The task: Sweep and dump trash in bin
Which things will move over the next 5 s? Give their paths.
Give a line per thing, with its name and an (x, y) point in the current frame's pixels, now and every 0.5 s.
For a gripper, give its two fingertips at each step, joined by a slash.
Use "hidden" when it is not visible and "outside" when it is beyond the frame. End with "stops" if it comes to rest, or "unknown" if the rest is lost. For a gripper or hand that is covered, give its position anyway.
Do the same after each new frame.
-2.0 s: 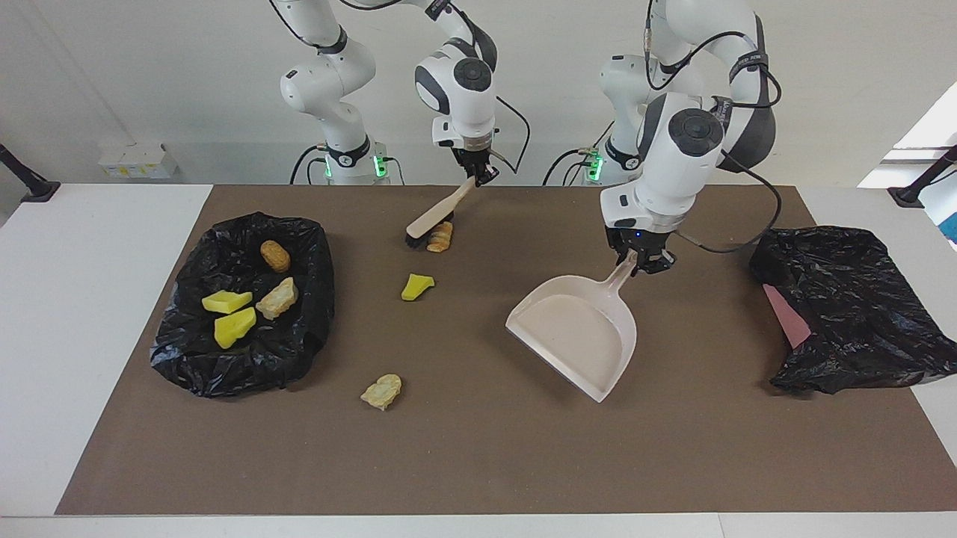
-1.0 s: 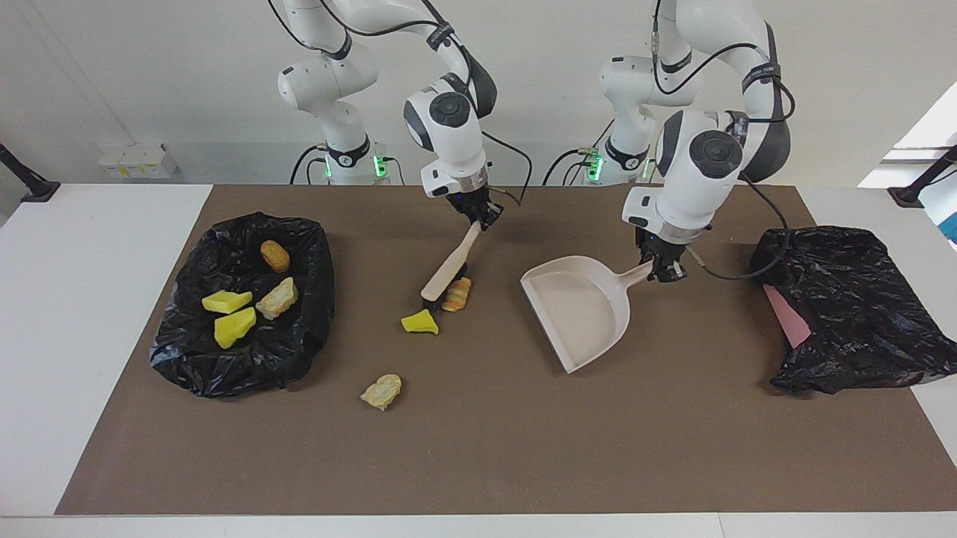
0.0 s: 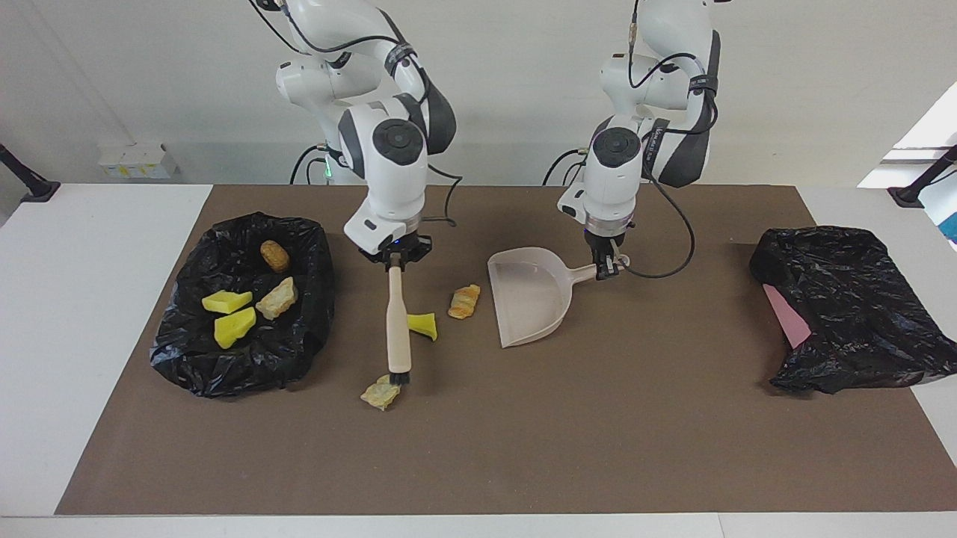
beige hand brush: (398, 321) (365, 356) (356, 369) (371, 356) (409, 323) (472, 279) (490, 264) (499, 249) (514, 227) (520, 217) (522, 208)
pale pink dustpan: (532, 293) (526, 291) (521, 291) (517, 292) (513, 290) (506, 288) (508, 293) (538, 310) (600, 319) (644, 316) (707, 306)
orange-brown bread piece: (464, 300) (464, 300) (464, 300) (464, 300) (473, 293) (502, 275) (516, 276) (544, 290) (599, 297) (640, 292) (700, 282)
yellow sponge piece: (422, 324) (422, 324) (422, 324) (422, 324) (439, 313) (497, 286) (523, 290) (553, 307) (614, 316) (658, 313) (719, 305)
pale bread piece: (381, 392) (381, 392) (383, 387) (394, 371) (430, 337) (494, 308) (517, 313) (549, 333) (613, 346) (659, 343) (722, 336)
robot's left gripper: (597, 268)/(600, 280) (586, 263)/(590, 274) (586, 264)/(590, 274) (576, 258)/(581, 268) (574, 257)/(579, 267) (565, 259)/(569, 269) (573, 270)/(577, 280) (613, 291)/(619, 302) (673, 291)/(681, 303) (738, 279)/(747, 292) (807, 273)/(817, 286)
robot's right gripper: (394, 265)/(406, 265) (339, 310)/(351, 309) (329, 319)/(341, 316) (355, 295)/(366, 292) (399, 261)/(410, 259) (475, 221)/(485, 219) (482, 215)/(493, 214) (497, 195)/(508, 194) (497, 186)/(507, 185) (516, 175)/(526, 174) (513, 171)/(523, 170)

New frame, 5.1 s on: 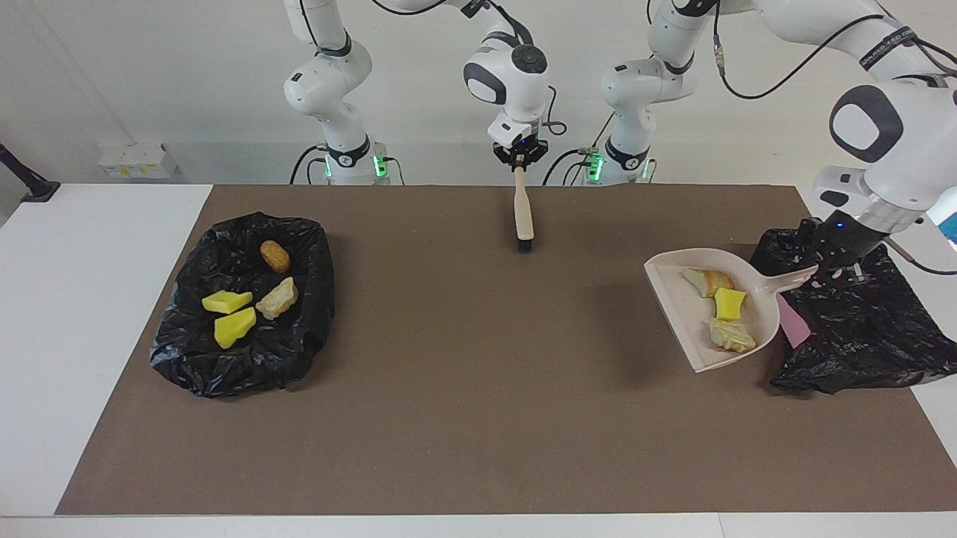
pale pink dustpan: (716, 305) (766, 287) (873, 280) (922, 284) (916, 271) (920, 265) (905, 266) (808, 291) (753, 305) (680, 316) (612, 326)
orange-brown bread piece: (709, 281) (757, 266) (863, 257) (870, 271) (832, 293) (830, 294) (830, 294) hidden hidden (830, 294) (830, 294)
yellow sponge piece: (728, 303) (778, 286) (888, 275) (900, 284) (863, 316) stops
pale bread piece: (731, 335) (780, 317) (900, 307) (922, 318) (882, 345) (883, 348) (888, 348) stops
robot's left gripper: (817, 271)/(826, 284) (900, 241)/(912, 253) outside outside outside outside outside (878, 220)/(894, 231) (788, 238)/(804, 247) (701, 240)/(717, 248) (610, 253)/(626, 258)
robot's right gripper: (512, 171)/(521, 171) (509, 174)/(523, 174) (504, 182)/(536, 182) (441, 190)/(482, 194) (338, 191)/(385, 194) (292, 183)/(342, 193) (280, 189)/(330, 201) (277, 188)/(326, 199) (279, 189)/(327, 201) (274, 192)/(324, 199) (271, 193)/(322, 199)

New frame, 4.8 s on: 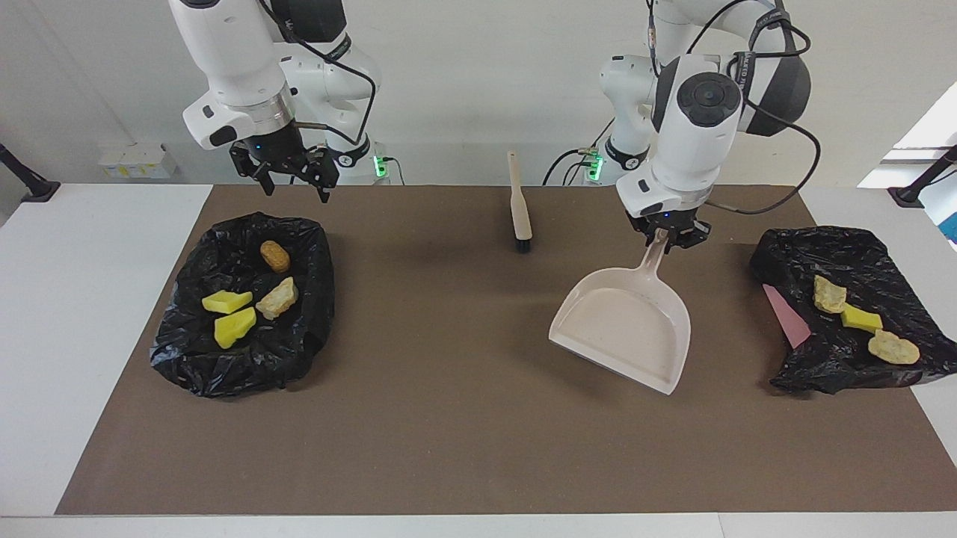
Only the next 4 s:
pale pink dustpan: (627, 321) (594, 332) (544, 343) stops
robot's left gripper: (650, 245)/(666, 250) (553, 276)/(568, 278) (538, 279)/(567, 280) (611, 269)/(658, 265) (693, 255)/(740, 252) (745, 228)/(796, 232) (763, 204)/(816, 206) (758, 194)/(810, 197) (754, 200)/(807, 203)

